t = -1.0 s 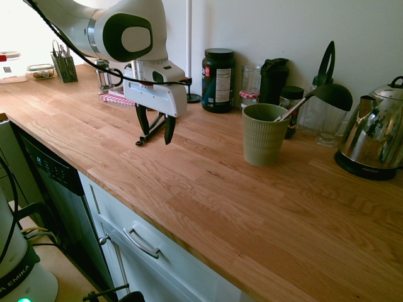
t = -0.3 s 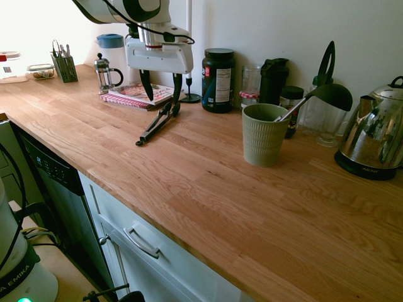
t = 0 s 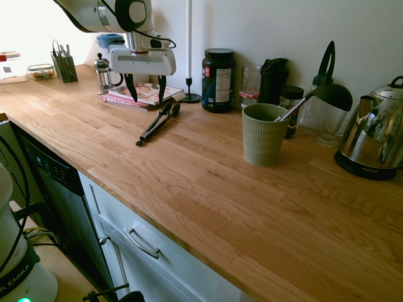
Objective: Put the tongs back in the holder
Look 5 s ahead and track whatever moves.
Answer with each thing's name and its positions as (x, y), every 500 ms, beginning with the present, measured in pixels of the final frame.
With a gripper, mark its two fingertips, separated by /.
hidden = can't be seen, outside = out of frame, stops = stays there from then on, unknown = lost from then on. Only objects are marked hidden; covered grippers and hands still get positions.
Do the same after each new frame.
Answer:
black and steel tongs: (159, 123) (159, 123) (159, 122) (158, 120) (156, 118) (158, 116) (176, 78) (209, 38) (269, 26) (298, 40) (288, 55)
gripper: (161, 102)/(138, 101) (166, 115)/(145, 115) (168, 116)/(147, 115) (164, 115)/(149, 115) (158, 116)/(150, 116) (156, 118)/(155, 118) (173, 81)/(173, 81) (210, 36)/(209, 36) (268, 20)/(267, 20) (295, 39)/(294, 39) (285, 56)/(285, 56)

